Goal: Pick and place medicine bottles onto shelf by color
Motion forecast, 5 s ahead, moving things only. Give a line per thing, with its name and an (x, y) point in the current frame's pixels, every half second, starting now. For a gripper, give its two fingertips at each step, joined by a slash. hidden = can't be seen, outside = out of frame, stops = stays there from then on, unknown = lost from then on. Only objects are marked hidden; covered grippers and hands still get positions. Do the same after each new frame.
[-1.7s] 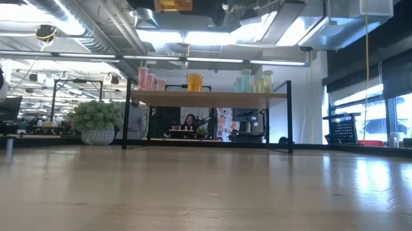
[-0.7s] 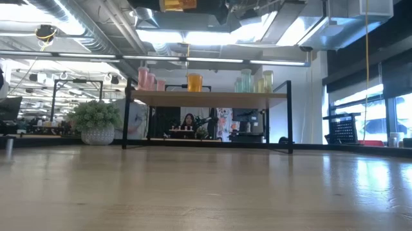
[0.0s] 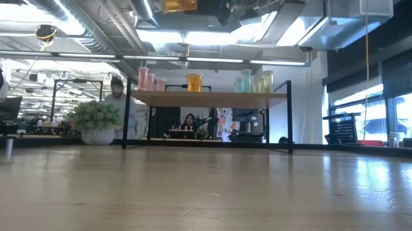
robot's right gripper: outside/(185, 13) outside outside outside outside outside outside outside outside outside outside

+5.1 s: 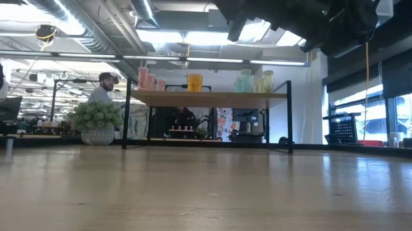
robot's right gripper: outside outside outside outside outside outside outside outside/(198, 0) outside/(198, 2) outside/(198, 2) outside/(198, 5)

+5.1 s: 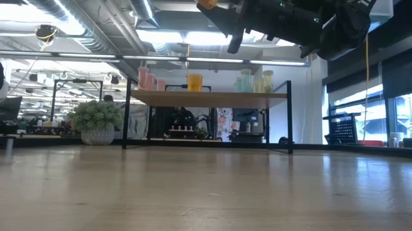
orange medicine bottle: (206, 0) (205, 0) (198, 0) hidden (170, 9) (174, 26) (186, 60) (188, 74) (187, 75) (189, 76) (190, 78)
robot's left gripper: outside outside outside outside outside (164, 20)/(164, 13) (185, 51)/(183, 46) (189, 66)/(186, 66) (188, 68)/(185, 67) (190, 67)/(187, 67) (191, 71)/(188, 72)
robot's right gripper: outside/(198, 6) outside/(199, 10) outside/(197, 12) (195, 1)/(195, 22) outside/(217, 19) outside/(244, 17) (251, 4)/(249, 23) (252, 8)/(250, 26) stops

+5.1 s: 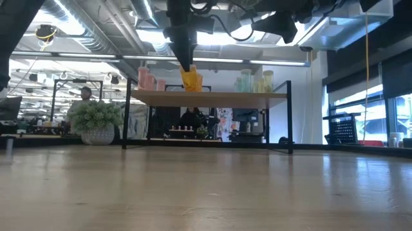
robot's left gripper: (191, 71)/(188, 72) (194, 70)/(191, 71) (194, 70)/(191, 71) (194, 70)/(190, 71) (192, 71)/(189, 71) (192, 71)/(189, 71) (194, 70)/(189, 71) (194, 70)/(190, 71) (197, 62)/(193, 63) (189, 33)/(187, 31) outside
robot's right gripper: (253, 11)/(251, 28) (253, 11)/(251, 28) (250, 28)/(255, 38) stops

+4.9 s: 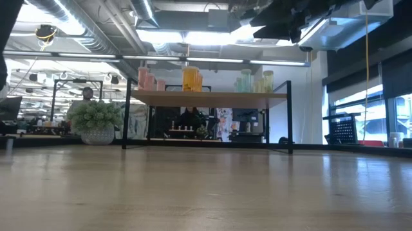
robot's left gripper: (179, 3)/outside outside outside outside outside outside outside outside outside (98, 15)/(98, 15) (100, 50)/(100, 50)
robot's right gripper: (250, 26)/(253, 37) (249, 25)/(253, 36) (249, 23)/(253, 35) (249, 23)/(253, 34) (248, 8)/(251, 23) outside outside outside outside outside/(333, 10) (347, 11)/(329, 30)

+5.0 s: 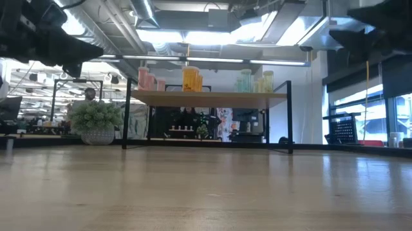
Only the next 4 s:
robot's right gripper: (347, 11)/(329, 30) (344, 38)/(327, 55) stops

